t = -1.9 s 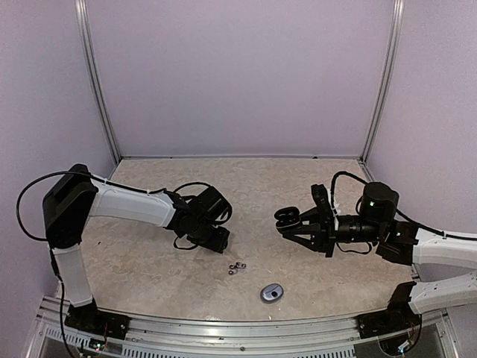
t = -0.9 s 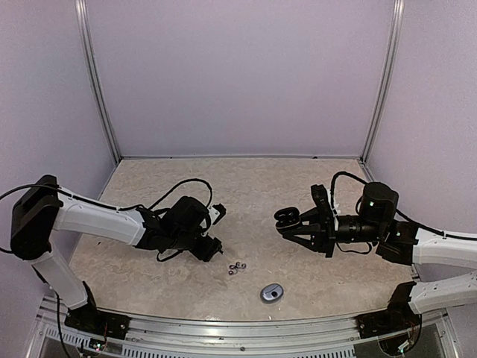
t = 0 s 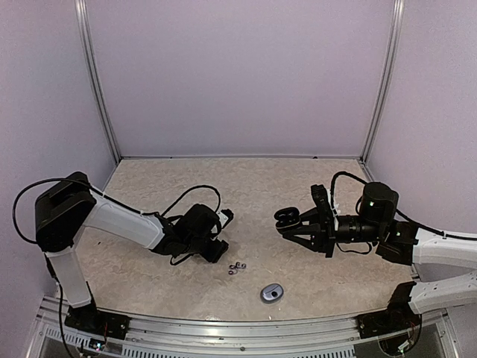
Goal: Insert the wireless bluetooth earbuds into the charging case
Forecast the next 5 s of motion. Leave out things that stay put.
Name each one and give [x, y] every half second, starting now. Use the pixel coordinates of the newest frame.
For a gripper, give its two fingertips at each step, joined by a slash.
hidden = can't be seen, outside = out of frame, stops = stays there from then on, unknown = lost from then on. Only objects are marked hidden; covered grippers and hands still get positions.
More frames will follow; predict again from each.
black earbud: hidden hidden [221, 246] [222, 245] [222, 244] [224, 245] [235, 230] [247, 213] hidden hidden hidden
black charging case: [288, 219] [288, 219] [288, 219] [287, 219] [287, 219] [287, 219] [284, 214] [274, 204] [266, 203] [262, 204] [262, 204]
robot's left gripper: [212, 237]/[226, 249] [210, 239]/[223, 251] [207, 234]/[215, 247] [212, 241]/[217, 252] [218, 240]/[222, 248] [220, 244]/[222, 247] [228, 221]/[230, 225] [235, 205]/[236, 208] [257, 203]/[259, 204] stops
robot's right gripper: [284, 233]/[284, 225] [284, 233]/[284, 225] [284, 234]/[284, 225] [283, 232]/[284, 225] [283, 233]/[283, 225] [283, 233]/[284, 225] [281, 227]/[283, 219] [270, 217]/[273, 208] [259, 211]/[262, 202] stops

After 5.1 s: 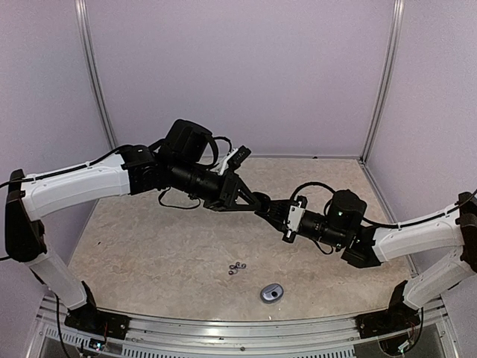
robot's left gripper: [256, 207]/[259, 206] [258, 209]/[261, 208] [259, 207]/[263, 206] [261, 206]/[266, 204] [263, 204]/[269, 202] [263, 203]/[272, 198] [262, 199]/[273, 194] [257, 189]/[268, 184] [234, 158]/[243, 160] [247, 183]/[251, 193] [266, 207]/[268, 216]
robot's right gripper: [256, 212]/[259, 203] [255, 214]/[258, 205] [255, 213]/[259, 204] [257, 211]/[261, 202] [256, 212]/[260, 203] [256, 211]/[261, 202] [257, 211]/[261, 202] [258, 206]/[263, 197] [260, 207]/[264, 198] [262, 215]/[264, 205] [261, 222]/[262, 213]

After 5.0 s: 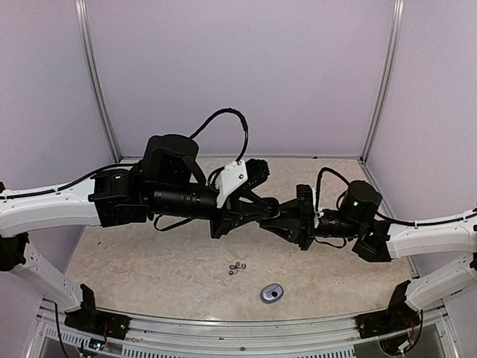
black charging case: [268, 210] [268, 210] [268, 212] [268, 212] [268, 210] [268, 210] [268, 216] [268, 208] [274, 175] [283, 188] [283, 198]
robot's left gripper: [267, 206]/[268, 214] [266, 204]/[268, 211] [273, 209]/[274, 212] [272, 207]/[274, 213] [239, 162]/[246, 179] [246, 188]/[248, 214] [261, 211]/[262, 239] [250, 189]/[259, 230] [196, 139]/[221, 149] [184, 150]/[212, 151] [187, 159]/[214, 160]
robot's right gripper: [261, 223]/[262, 213] [262, 224]/[262, 214] [262, 226]/[262, 216] [261, 227]/[262, 217] [262, 226]/[263, 216] [263, 226]/[263, 215] [263, 226]/[262, 216] [263, 218]/[264, 209] [270, 181]/[273, 178] [279, 192]/[283, 192] [280, 200]/[285, 201]

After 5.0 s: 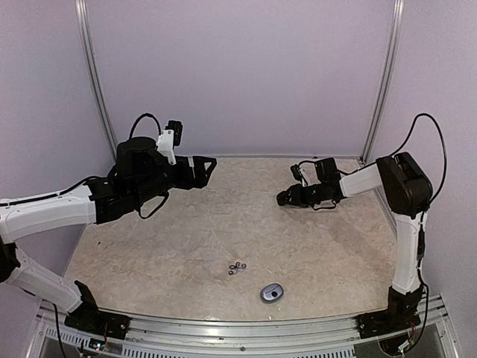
purple charging case: [272, 293] [272, 293] [272, 293] [272, 293] [272, 292] [272, 290] [272, 283] [271, 273] [277, 235] [280, 223] [281, 219]
robot's left gripper: [187, 160]/[214, 161] [192, 168]/[219, 174] [228, 218]/[251, 240] [250, 274]/[265, 303] [260, 281]/[274, 305] [264, 278]/[275, 298] [264, 279]/[273, 296] [262, 270]/[269, 286] [267, 228]/[276, 247] [271, 218]/[279, 237] [272, 214]/[281, 234]
robot's right gripper: [280, 200]/[286, 201] [294, 188]/[306, 189] [316, 158]/[337, 152] [323, 169]/[342, 164] [324, 180]/[344, 183] [317, 190]/[334, 190] [318, 192]/[335, 193] [314, 205]/[324, 205] [309, 214]/[307, 209] [292, 229]/[288, 224] [284, 231]/[280, 227]

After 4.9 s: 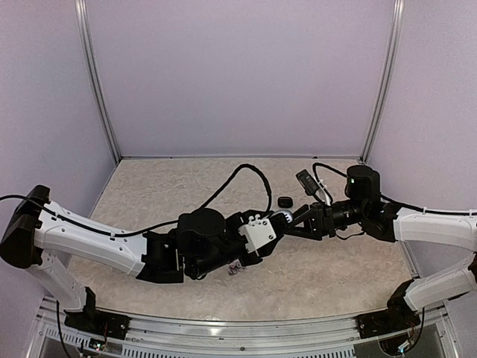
robot's left gripper: [272, 215]/[281, 234] [270, 214]/[280, 233] [271, 214]/[280, 233] [262, 209]/[278, 245] [258, 196]/[271, 222] [262, 204]/[274, 226] [258, 199]/[270, 218] [244, 186]/[258, 202] [218, 221]/[230, 233] [231, 245]/[241, 256] [236, 250]/[240, 262]

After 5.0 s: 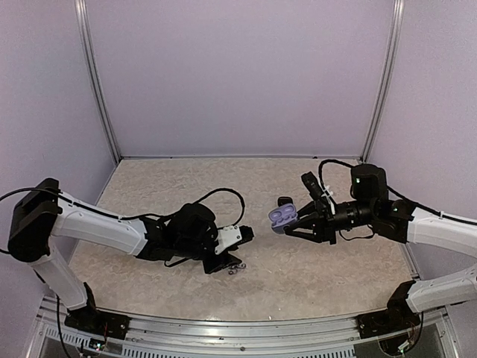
purple charging case: [283, 219] [287, 216] [289, 214] [290, 213] [290, 213] [285, 218] [271, 225] [269, 228] [270, 228] [272, 231] [274, 232]
purple clip earbud: [241, 266] [241, 266] [241, 266] [241, 263] [241, 252] [242, 221] [256, 236] [262, 234] [263, 233] [267, 236] [269, 237]
robot's left gripper: [236, 250]/[240, 262] [238, 256]/[239, 267] [241, 261]/[241, 270] [241, 261]/[241, 265] [241, 252]/[242, 252] [237, 217]/[237, 218] [253, 232]/[253, 233] [260, 231]/[260, 232] [260, 230]/[260, 231] [264, 235]/[264, 236] [268, 240]/[268, 241]
robot's right gripper: [286, 230]/[286, 223] [290, 227]/[290, 221] [292, 225]/[292, 219] [292, 224]/[293, 218] [292, 225]/[293, 219] [289, 229]/[288, 223] [274, 240]/[272, 231] [273, 243]/[270, 234] [275, 242]/[272, 233] [276, 245]/[273, 236] [278, 248]/[275, 239]

